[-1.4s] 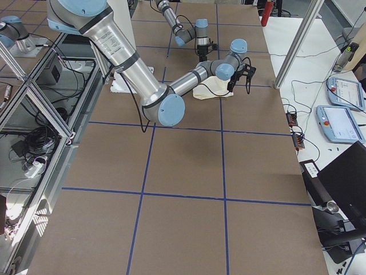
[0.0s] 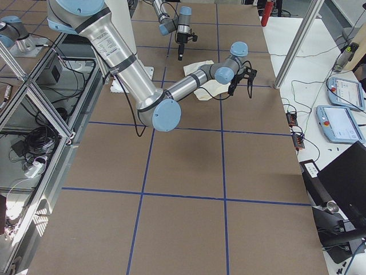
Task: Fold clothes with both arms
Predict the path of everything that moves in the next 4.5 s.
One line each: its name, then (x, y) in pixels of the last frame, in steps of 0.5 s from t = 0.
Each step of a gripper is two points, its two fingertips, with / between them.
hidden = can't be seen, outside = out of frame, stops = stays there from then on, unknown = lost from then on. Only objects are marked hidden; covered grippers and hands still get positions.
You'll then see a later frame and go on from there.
robot's left gripper: (179, 61)/(180, 62) (193, 47)/(194, 47) (213, 23)/(212, 26) (222, 2)/(219, 8) outside outside outside outside/(207, 1) stops
robot's right gripper: (237, 83)/(231, 94) (236, 92)/(233, 104) (232, 113)/(234, 126) (218, 147)/(221, 163) (201, 167)/(202, 186) (201, 167)/(202, 186) (200, 166)/(199, 186) (199, 169)/(197, 189) stops

